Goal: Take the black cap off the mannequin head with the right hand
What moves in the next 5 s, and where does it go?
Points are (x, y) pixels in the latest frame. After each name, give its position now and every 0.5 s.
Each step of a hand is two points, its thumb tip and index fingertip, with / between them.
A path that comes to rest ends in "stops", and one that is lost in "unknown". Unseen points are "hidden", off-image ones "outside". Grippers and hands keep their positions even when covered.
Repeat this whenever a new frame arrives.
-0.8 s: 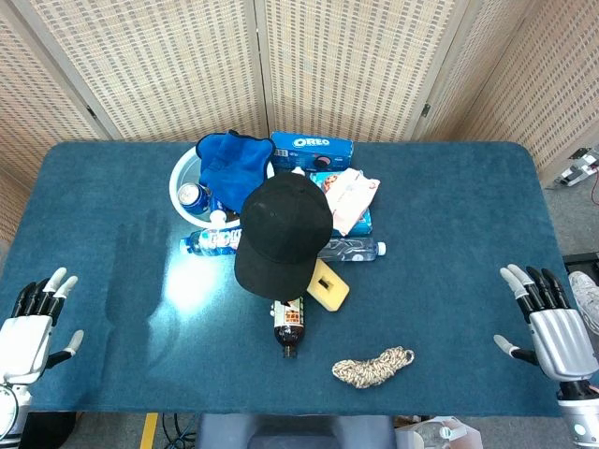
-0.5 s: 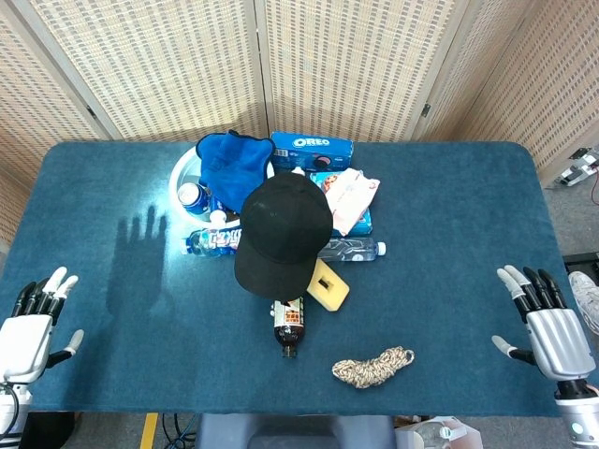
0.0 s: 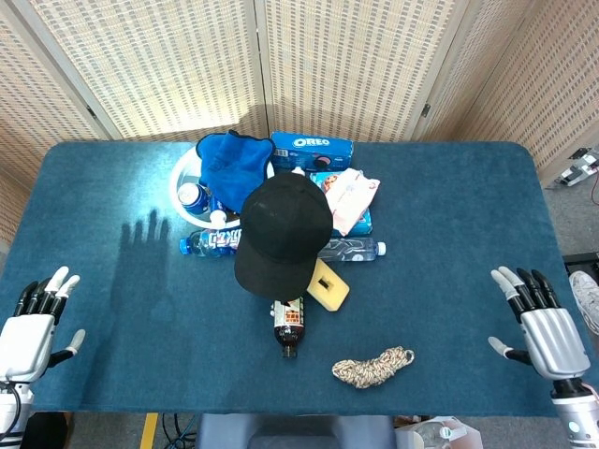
black cap: (283, 235) (283, 235) (283, 235) (283, 235) (283, 235) (283, 235) (283, 235) (286, 232) (289, 229) (288, 221) (285, 212)
right robot hand: (490, 340)/(492, 272) (444, 327)/(429, 266) (382, 321)/(350, 270) (331, 324)/(288, 283) (299, 316)/(256, 281) (284, 305)/(245, 274) (277, 297)/(246, 276) (271, 290)/(251, 276) (266, 282)/(256, 275) (261, 268)/(255, 262) (256, 251)/(250, 246)

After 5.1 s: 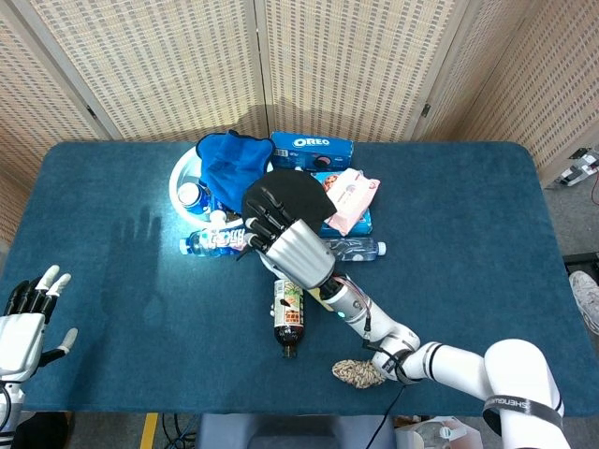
black cap: (285, 210) (270, 199) (263, 182) (277, 152) (327, 135) (362, 157) (382, 177) (393, 201) (392, 215) (399, 236) (402, 245)
left robot hand: (75, 329)/(69, 275) (74, 330)/(67, 276) (74, 330)/(68, 276) (76, 330)/(71, 275) (81, 329)/(77, 274) (87, 329)/(84, 275) (89, 330)/(87, 277) (91, 331)/(89, 278) (90, 333)/(88, 280) (86, 335)/(84, 281) (87, 336)/(84, 282)
right robot hand: (255, 248)/(249, 242) (258, 214)/(250, 207) (271, 177)/(263, 168) (303, 138)/(297, 127) (361, 113)/(355, 101) (396, 124)/(392, 112) (407, 147)/(403, 136) (408, 175)/(404, 165) (406, 214)/(401, 205) (420, 250)/(416, 240) (425, 268)/(417, 251)

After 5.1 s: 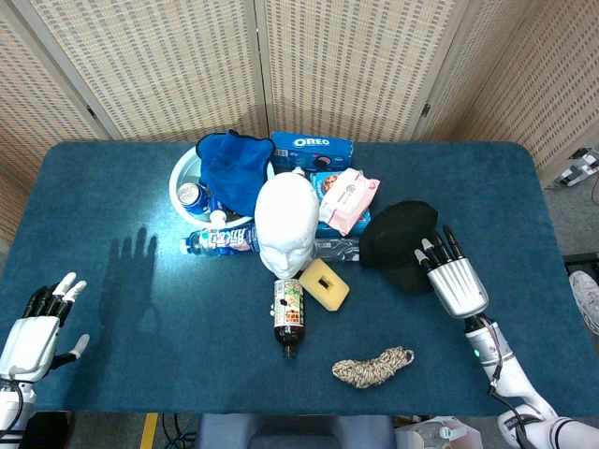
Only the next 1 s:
right robot hand: (426, 271)/(416, 252) (440, 296)/(417, 246) (459, 306)/(435, 251)

